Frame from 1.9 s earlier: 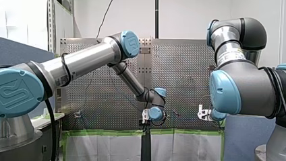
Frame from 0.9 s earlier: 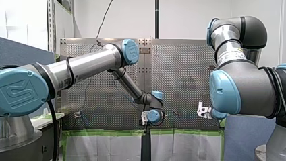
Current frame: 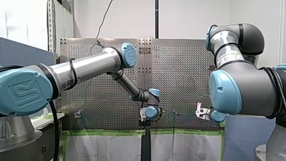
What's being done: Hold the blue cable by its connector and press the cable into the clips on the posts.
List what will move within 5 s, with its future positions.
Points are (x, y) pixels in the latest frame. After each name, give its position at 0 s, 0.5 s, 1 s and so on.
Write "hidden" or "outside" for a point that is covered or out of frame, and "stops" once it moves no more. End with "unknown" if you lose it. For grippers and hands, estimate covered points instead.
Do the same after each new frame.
robot's left gripper: (160, 111) (159, 112) (158, 112) (157, 112) (158, 114) (167, 114) (172, 119) (180, 114) (177, 115) (177, 115) (177, 119)
robot's right gripper: (208, 114) (208, 110) (208, 108) (208, 106) (208, 110) (208, 110) (206, 111) stops

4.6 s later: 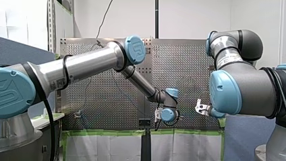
robot's left gripper: (177, 115) (177, 118) (180, 116) (179, 117) (175, 118) (175, 117) (174, 115) (174, 104) (171, 94) (165, 86) (160, 80)

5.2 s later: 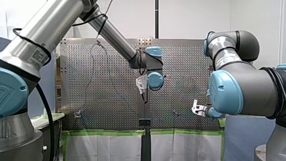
blue cable: (123, 98) (123, 98) (124, 97) (125, 97) (126, 96) (131, 91) (134, 88) stops
robot's left gripper: (159, 77) (153, 71) (146, 67) (139, 62) (136, 81) (126, 101) stops
robot's right gripper: (201, 112) (201, 112) (202, 110) (202, 103) (199, 95) (198, 82) stops

